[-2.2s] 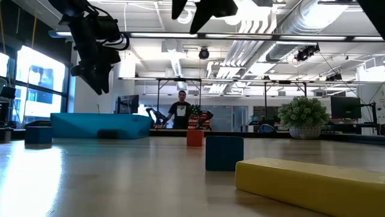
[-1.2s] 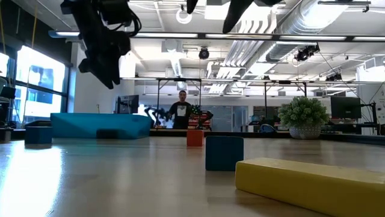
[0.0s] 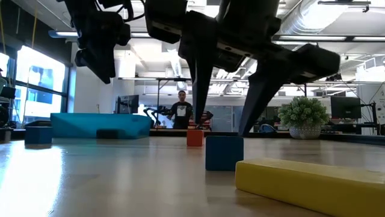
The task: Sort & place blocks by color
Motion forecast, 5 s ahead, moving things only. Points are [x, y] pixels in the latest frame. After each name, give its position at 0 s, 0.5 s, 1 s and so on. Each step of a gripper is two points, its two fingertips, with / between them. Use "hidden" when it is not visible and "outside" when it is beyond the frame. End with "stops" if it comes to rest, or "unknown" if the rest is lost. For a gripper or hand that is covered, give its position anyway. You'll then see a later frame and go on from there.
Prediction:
blue block: [224, 154] [224, 154] [226, 154] [247, 125] [268, 95] [299, 76] [338, 64] [377, 52] hidden hidden hidden
robot's left gripper: [109, 83]/[113, 78] [109, 83]/[113, 78] [110, 83]/[114, 79] [111, 83]/[114, 78] [113, 82]/[116, 78] [118, 80]/[121, 76] [117, 80]/[121, 76] [117, 80]/[122, 75] [122, 78]/[129, 72] [139, 69]/[146, 60] [138, 69]/[146, 61]
robot's right gripper: [200, 122]/[240, 133] [199, 131]/[239, 141] [207, 160]/[244, 167] [226, 156]/[246, 159] [266, 107]/[276, 105] [268, 81]/[275, 79] [289, 76]/[291, 74] [383, 55]/[380, 55] outside outside outside

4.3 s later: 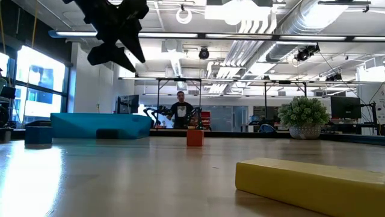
robot's left gripper: [135, 71]/[142, 64] [138, 69]/[146, 61] [137, 70]/[146, 61] [139, 77]/[149, 69] [120, 88]/[129, 83] [88, 78]/[94, 74] [74, 58]/[79, 52] [72, 54]/[76, 47] stops
robot's right gripper: outside outside outside outside outside [324, 18]/[337, 39] outside/[217, 17] outside/[192, 0] [189, 34]/[201, 45] [184, 79]/[200, 85] [184, 110]/[202, 115]

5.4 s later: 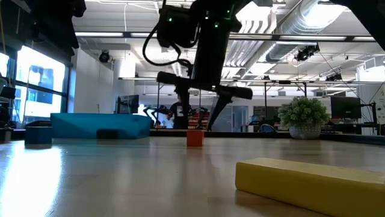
red block: [195, 138] [198, 138] [185, 120] [155, 72] [137, 33] [131, 26] [135, 30] [135, 29] [98, 18] [46, 2] hidden
robot's left gripper: [74, 55]/[77, 49] [74, 55]/[77, 49] [76, 54]/[80, 48] [76, 54]/[82, 47] [92, 40]/[102, 27] [114, 30]/[122, 15] [125, 37]/[134, 22] [133, 36]/[138, 26] [123, 31]/[127, 23] outside outside
robot's right gripper: [186, 125]/[205, 129] [190, 144]/[206, 146] [183, 137]/[193, 138] [150, 72]/[156, 76] [140, 39]/[144, 44] [129, 29]/[132, 33] [134, 35]/[138, 37] [135, 36]/[139, 38] [136, 35]/[143, 40] [146, 36]/[153, 43] [145, 14]/[152, 33]

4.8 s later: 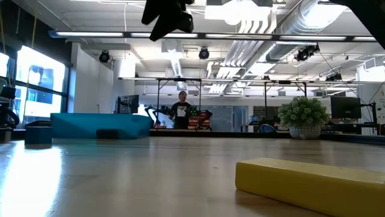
long yellow block: [316, 187] [316, 187] [316, 187] [316, 187] [316, 187] [316, 187] [287, 161] [240, 117] [192, 73] [169, 55] [163, 55]
robot's left gripper: outside outside outside outside outside outside outside outside outside [41, 27]/outside [114, 47]/[124, 28]
robot's right gripper: [146, 26]/[152, 39] [152, 9]/[163, 30] outside/[191, 7] outside [266, 14]/[291, 50] [312, 126]/[327, 128] [338, 208]/[344, 182] [343, 196]/[342, 186] [218, 91]/[226, 99] [166, 44]/[169, 50] [172, 63]/[173, 65]

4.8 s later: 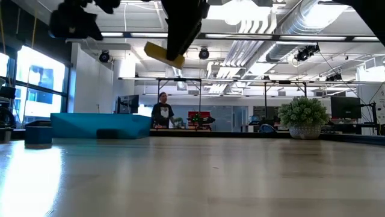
long yellow block: [164, 55] [162, 55] [160, 54] [160, 49] [161, 43] [161, 39] [160, 40] [153, 48] [127, 74] [106, 97] [98, 109]
robot's left gripper: [100, 37]/[107, 14] [124, 54]/[136, 39] [144, 51]/[155, 35] [148, 53]/[159, 38] [151, 53]/[161, 38] [155, 48]/[163, 36] [161, 41]/[162, 39] [157, 46]/[158, 45] [124, 78]/[125, 78] [108, 95]/[108, 95] [99, 109]/[101, 110]
robot's right gripper: [169, 58]/[171, 61] [172, 68]/[172, 68] [166, 61]/[165, 60] [165, 57]/[164, 56] [167, 46]/[167, 46] [165, 45]/[164, 44] [164, 46]/[163, 45] [166, 48]/[166, 47] [166, 47]/[171, 48] [157, 37]/[167, 46] [153, 26]/[167, 37]

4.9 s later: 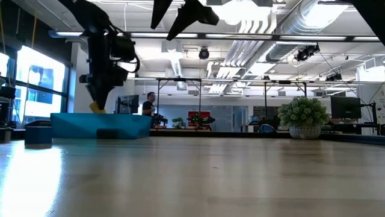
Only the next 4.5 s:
robot's left gripper: [100, 107]/[102, 108] [90, 111]/[94, 113] [87, 98]/[91, 98] [71, 81]/[78, 80] [58, 74]/[66, 73] [29, 95]/[39, 95] [37, 103]/[48, 102] [29, 116]/[46, 116] [33, 122]/[49, 122] [30, 132]/[45, 135]
robot's right gripper: [154, 29]/[167, 39] [152, 21]/[167, 32] [160, 26]/[175, 35] [162, 22]/[175, 33] [163, 22]/[174, 33] [163, 22]/[174, 33] [160, 21]/[171, 32] stops

